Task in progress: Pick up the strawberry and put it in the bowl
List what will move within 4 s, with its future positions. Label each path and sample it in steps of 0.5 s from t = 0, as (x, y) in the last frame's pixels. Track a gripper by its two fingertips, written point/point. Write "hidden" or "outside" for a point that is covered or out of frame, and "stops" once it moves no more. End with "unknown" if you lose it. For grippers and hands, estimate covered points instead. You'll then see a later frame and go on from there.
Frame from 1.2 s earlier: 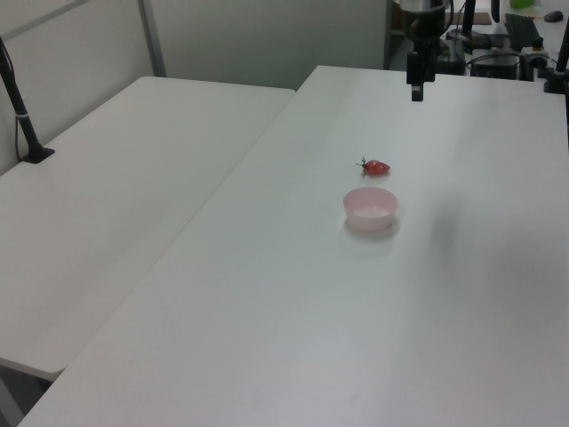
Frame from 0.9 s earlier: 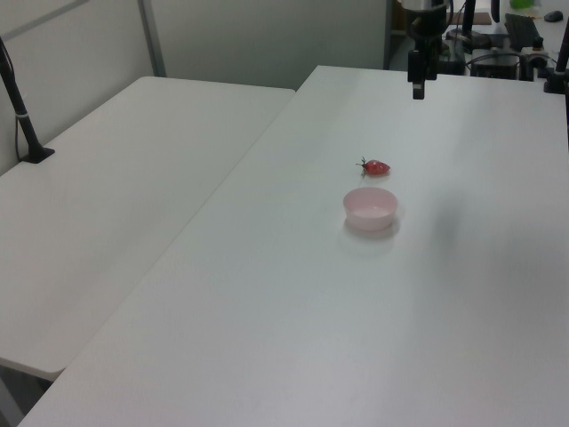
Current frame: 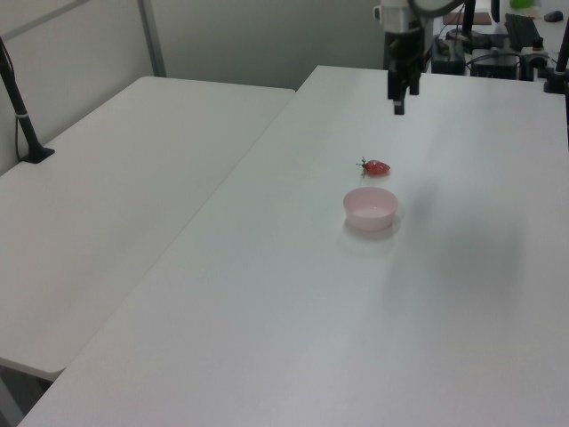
red strawberry: (375, 167) (375, 167) (375, 167) (375, 169) (374, 164) (373, 157) (370, 167) (367, 187) (366, 213)
gripper: (414, 96)/(401, 114) (392, 124)/(389, 143) (376, 155)/(376, 175) (371, 167)/(371, 182) (369, 162)/(369, 172) (367, 154)/(367, 163) (359, 156)/(359, 164) (359, 182)/(359, 193) (380, 149)/(367, 174)

